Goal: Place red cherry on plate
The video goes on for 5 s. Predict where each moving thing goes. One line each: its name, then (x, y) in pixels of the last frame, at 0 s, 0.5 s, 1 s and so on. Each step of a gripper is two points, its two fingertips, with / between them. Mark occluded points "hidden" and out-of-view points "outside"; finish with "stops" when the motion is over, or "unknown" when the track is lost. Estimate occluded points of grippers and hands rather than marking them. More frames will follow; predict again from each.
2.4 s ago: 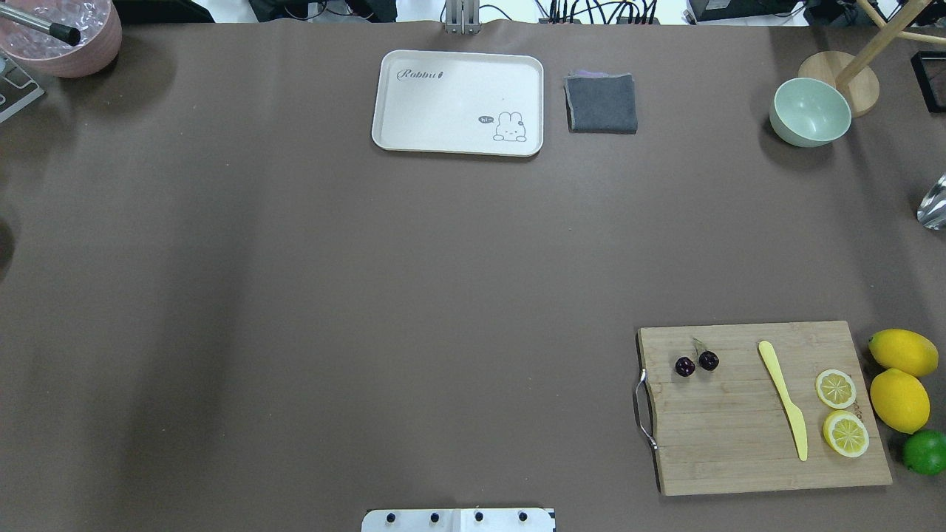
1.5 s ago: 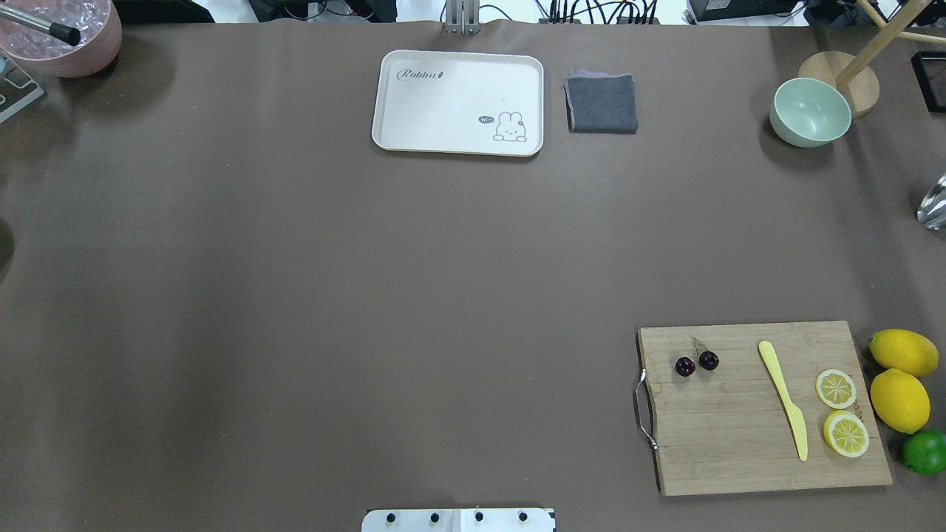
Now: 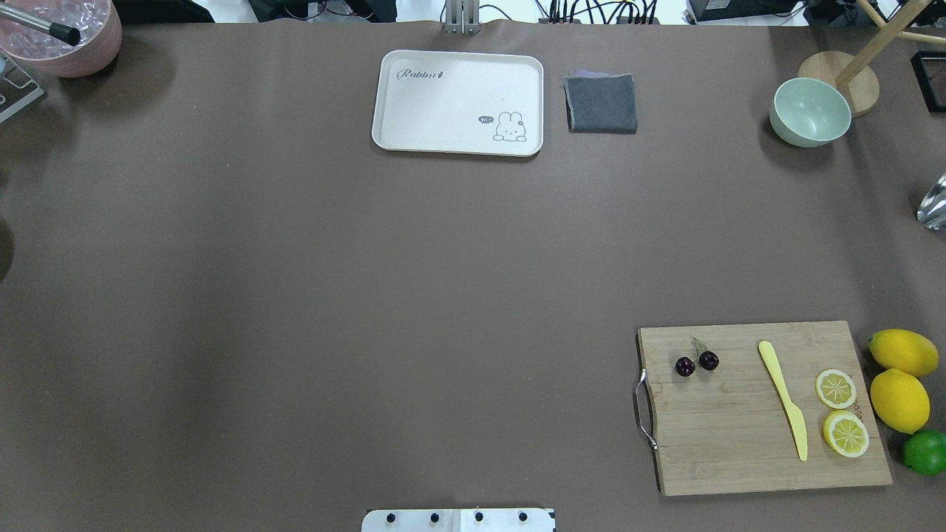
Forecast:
round cream plate: hidden hidden hidden hidden hidden (0, 253) (33, 166) (134, 149) (290, 195) (444, 240) (454, 270)
robot's left gripper: outside outside outside outside outside outside outside (85, 129)/(87, 127) (279, 183)/(281, 182) (380, 262)/(383, 261) (393, 289)/(395, 288)
robot's right gripper: outside outside outside outside outside outside outside outside outside outside (842, 187)/(898, 190)

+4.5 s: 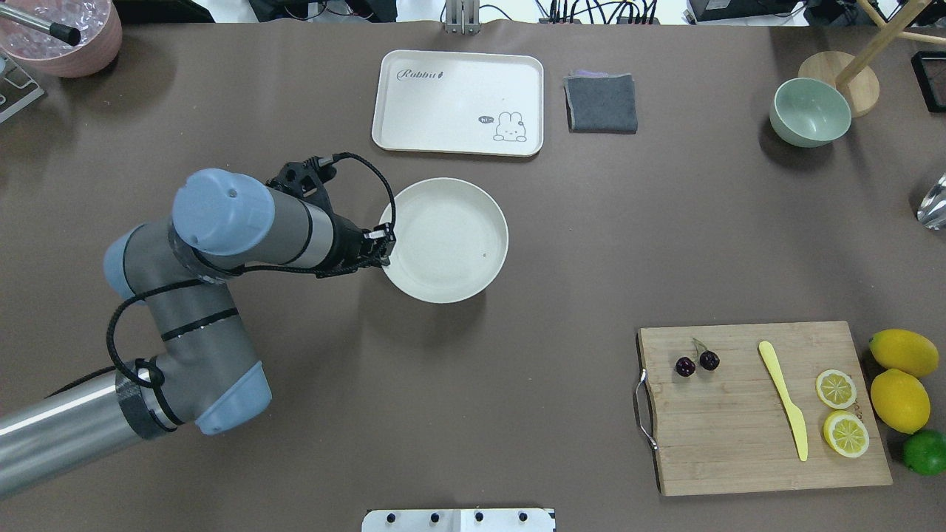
round cream plate: (443, 239) (454, 269) (460, 293) (457, 302) stops
robot's left gripper: (379, 261)/(382, 260) (393, 289)/(395, 288) (400, 314)/(402, 314) (391, 321)/(398, 318) (348, 291)/(398, 274) (327, 256)/(382, 243) (322, 249)/(376, 236) stops
robot's right gripper: outside (844, 186)/(900, 190) (787, 216)/(845, 219) (761, 229)/(820, 230) (718, 275)/(774, 265) (702, 325)/(757, 313) (699, 334)/(757, 337) (686, 348)/(744, 360) (686, 350)/(735, 361) (692, 343)/(740, 355) (699, 345)/(740, 355)

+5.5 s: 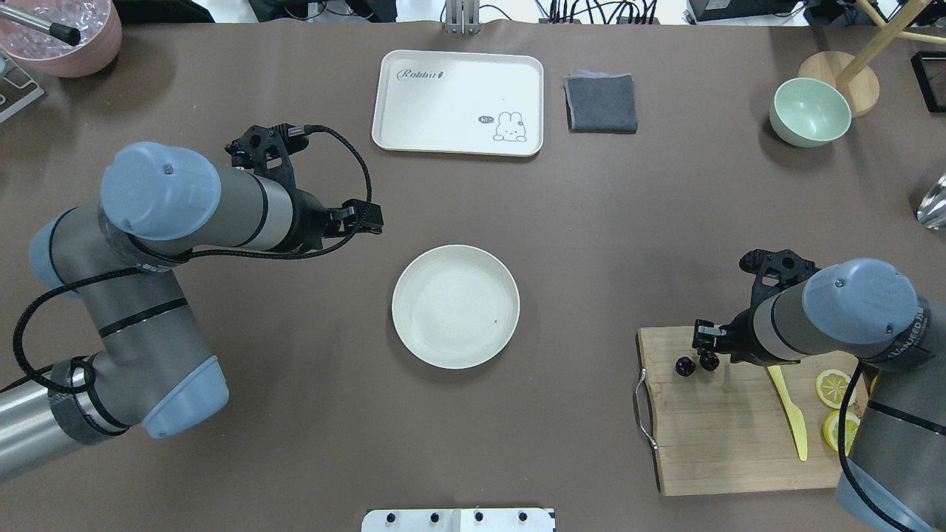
pair of dark red cherries: (696, 362) (696, 362) (694, 361) (686, 337) (622, 310) (538, 304) (480, 309) (456, 322) stops
robot's left gripper: (320, 242)/(375, 228) (320, 242)/(374, 228) (320, 241)/(374, 228) (318, 237)/(372, 223) (278, 209)/(333, 199) (200, 190)/(255, 181) (152, 184)/(209, 177) (148, 185)/(206, 177) (150, 182)/(207, 174) (118, 151)/(175, 144) (10, 130)/(71, 135)
robot's right gripper: (702, 348)/(732, 355) (696, 357)/(728, 364) (697, 358)/(717, 362) (704, 335)/(720, 339) (639, 302)/(655, 306) (533, 292)/(548, 295) (483, 307)/(498, 309) (460, 316)/(479, 318) (437, 292)/(491, 300) (517, 229)/(581, 241) (758, 180)/(828, 173)

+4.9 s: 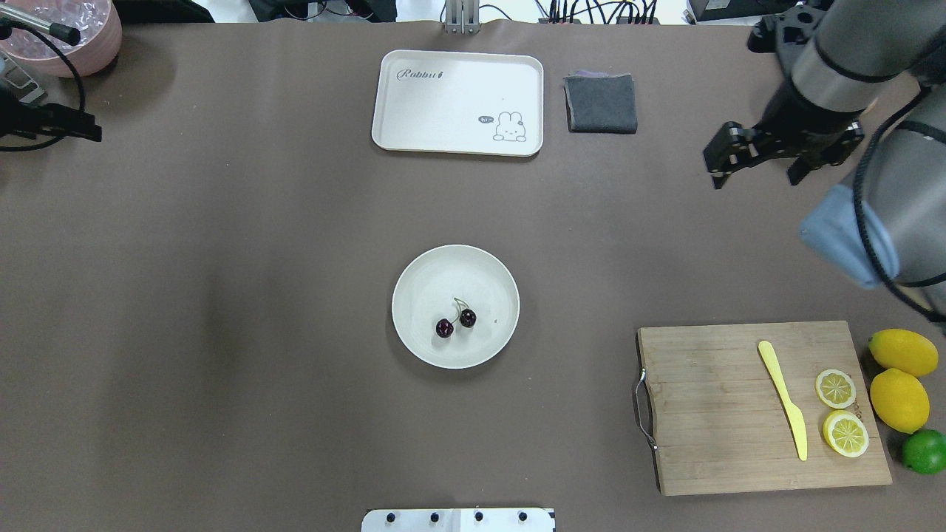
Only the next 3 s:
robot's left gripper: (33, 132)/(94, 135) outside outside outside stops
robot's right gripper: (715, 184)/(785, 180) (945, 180)/outside outside outside stops

